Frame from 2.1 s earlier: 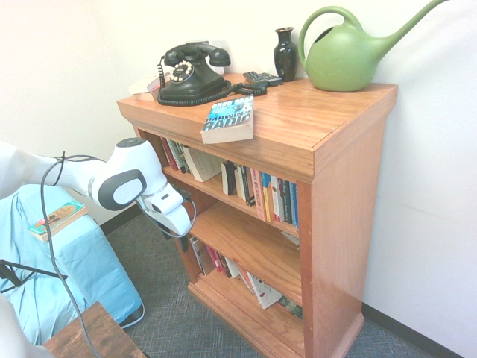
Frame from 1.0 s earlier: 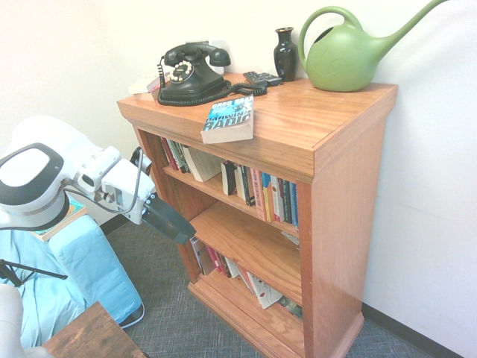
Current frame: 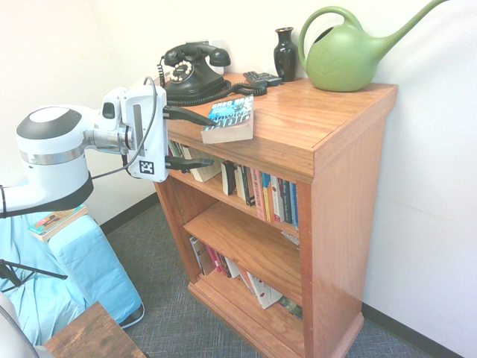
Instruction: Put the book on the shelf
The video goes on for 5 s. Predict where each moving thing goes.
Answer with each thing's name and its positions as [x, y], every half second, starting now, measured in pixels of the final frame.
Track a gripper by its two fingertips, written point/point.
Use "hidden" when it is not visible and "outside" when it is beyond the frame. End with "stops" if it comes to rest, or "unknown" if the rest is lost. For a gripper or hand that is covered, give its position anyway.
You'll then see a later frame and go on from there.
blue paperback book: [229, 119] [229, 119] [229, 119] [229, 119] [229, 117] [226, 114] [197, 134] [168, 153] [139, 173] [160, 185] [165, 193]
gripper: [210, 123]/[209, 158] [217, 108]/[216, 144] [223, 104]/[222, 139] [225, 108]/[223, 138] [220, 115]/[219, 131] [217, 118]/[216, 125] [167, 117]/[166, 123] [120, 165]/[118, 167] [119, 171]/[116, 173] [149, 182]/[146, 184] [149, 190]/[146, 192]

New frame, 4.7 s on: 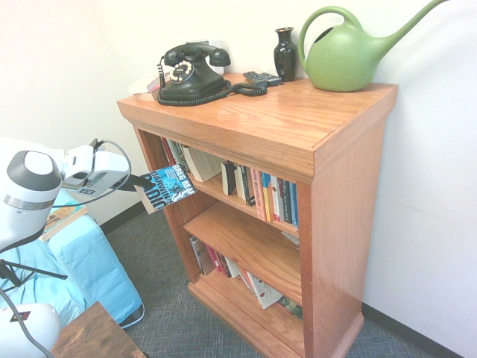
blue paperback book: [165, 189] [164, 196] [169, 195] [173, 194] [176, 189] [183, 180] [192, 176] [200, 173] [205, 172] [209, 171] [208, 167]
gripper: [147, 184]/[145, 186] [148, 191]/[145, 193] [140, 190]/[137, 192] [158, 193]/[155, 194] [157, 190]/[155, 192] [166, 181]/[164, 183] [177, 176]/[175, 177] [184, 173]/[181, 174] [192, 172]/[189, 173] [200, 171]/[197, 172] [201, 165]/[198, 166]

